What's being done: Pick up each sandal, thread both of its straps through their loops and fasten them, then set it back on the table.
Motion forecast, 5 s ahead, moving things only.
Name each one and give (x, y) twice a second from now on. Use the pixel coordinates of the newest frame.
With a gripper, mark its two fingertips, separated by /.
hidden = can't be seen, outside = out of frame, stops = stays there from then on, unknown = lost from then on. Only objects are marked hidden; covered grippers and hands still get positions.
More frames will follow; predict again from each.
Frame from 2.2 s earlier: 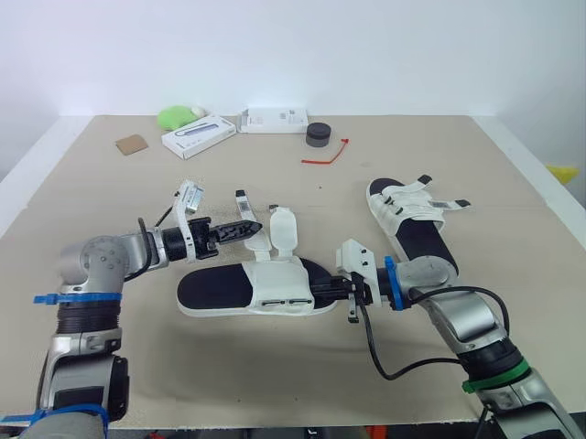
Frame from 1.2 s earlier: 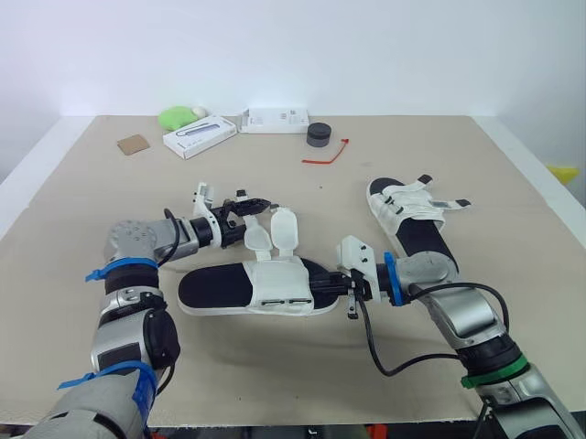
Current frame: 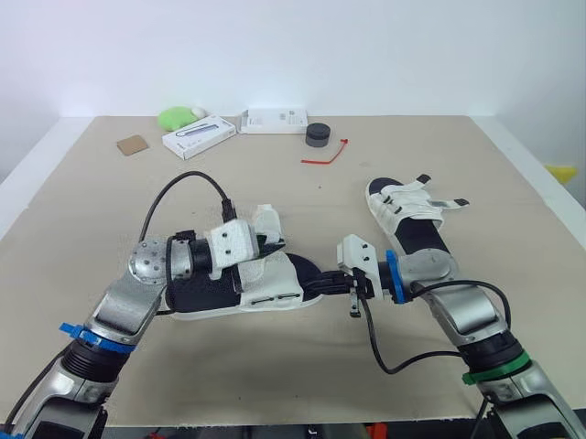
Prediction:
left gripper: (286, 244)/(283, 242) (283, 271)/(273, 247) (279, 298)/(266, 255) (270, 320)/(261, 268) (263, 316)/(251, 274) (264, 295)/(251, 274) (272, 278)/(263, 281) (277, 269)/(271, 272) (269, 250)/(265, 253) (267, 251)/(264, 252) (270, 296)/(269, 291)

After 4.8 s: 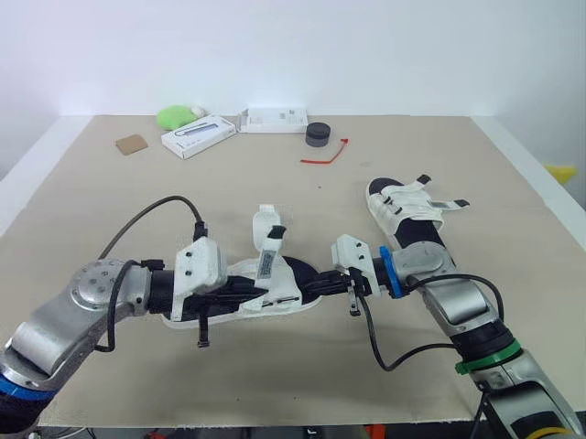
white and black strap sandal: (245, 284) (245, 286) (245, 288) (244, 290) (244, 290) (246, 286) (254, 276) (280, 264) (286, 261) (284, 262) (281, 264)
left gripper: (268, 291)/(266, 289) (273, 303)/(275, 294) (268, 314)/(278, 281) (245, 316)/(253, 274) (232, 305)/(232, 260) (241, 283)/(237, 244) (254, 255)/(252, 248) (279, 244)/(279, 238) (285, 241)/(285, 234) (277, 252)/(279, 225) (271, 282)/(270, 234)
right gripper: (299, 284)/(301, 291) (299, 285)/(300, 292) (297, 287)/(299, 293) (297, 287)/(299, 294) (297, 287)/(299, 294) (299, 285)/(301, 291) (304, 279)/(306, 285) (320, 274)/(322, 282) stops

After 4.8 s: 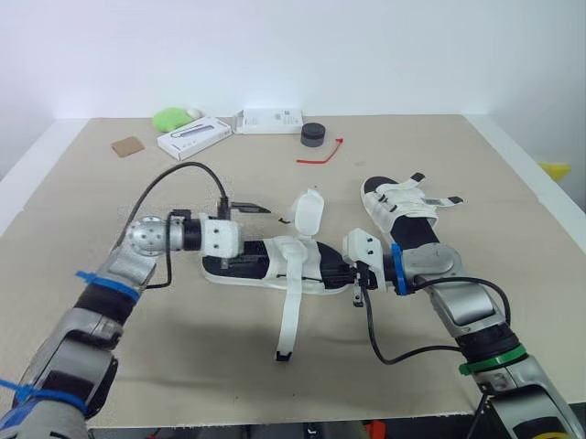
left gripper: (269, 265)/(272, 212) (274, 307)/(268, 267) (275, 324)/(268, 288) (276, 341)/(268, 309) (278, 353)/(270, 327) (287, 347)/(281, 334) (290, 335)/(286, 332) (282, 265)/(278, 267) (280, 246)/(276, 249) (280, 252)/(276, 254) (282, 256)/(278, 258)

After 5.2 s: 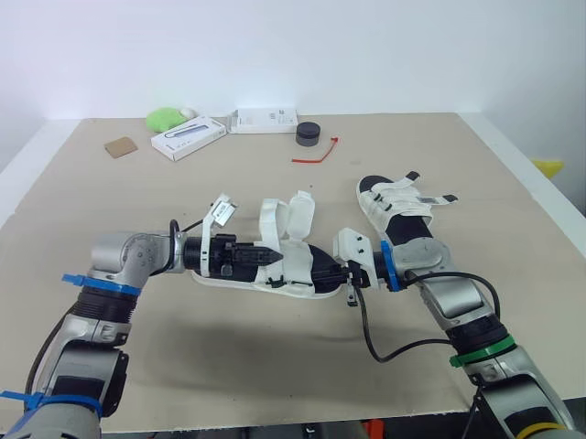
left gripper: (284, 256)/(279, 258) (285, 274)/(281, 273) (288, 274)/(283, 274) (286, 268)/(274, 246) (288, 252)/(281, 247) (283, 260)/(279, 260) (271, 289)/(267, 276) (258, 322)/(254, 292) (266, 330)/(259, 296) (278, 321)/(272, 305) (279, 325)/(274, 322)

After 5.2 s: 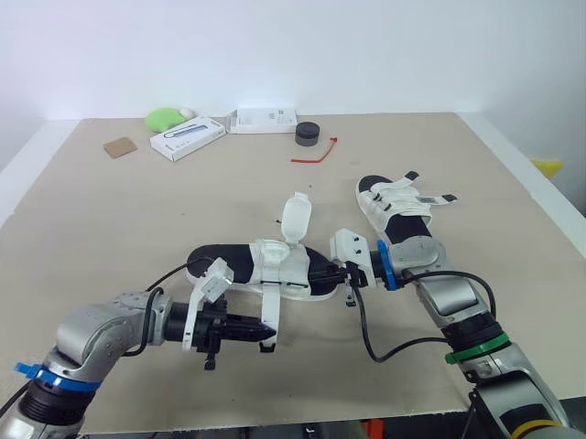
left gripper: (277, 333)/(272, 329) (271, 359)/(267, 354) (266, 364)/(261, 349) (232, 357)/(239, 303) (253, 342)/(273, 308) (274, 344)/(285, 332) (279, 330)/(287, 319) (285, 316)/(290, 307) (290, 302)/(292, 294) (290, 241)/(285, 241) (267, 231)/(262, 233)

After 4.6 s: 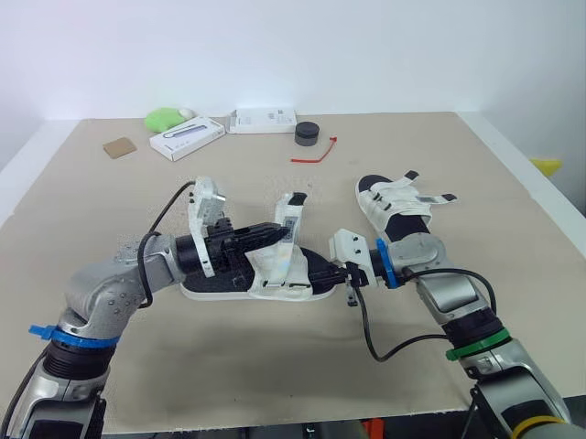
left gripper: (290, 230)/(285, 230) (261, 231)/(256, 234) (261, 236)/(257, 238) (262, 240)/(257, 242) (265, 249)/(259, 251) (257, 240)/(242, 223) (266, 234)/(259, 228) (266, 241)/(262, 238) (273, 220)/(264, 215) (291, 201)/(277, 207) (310, 186)/(293, 203)

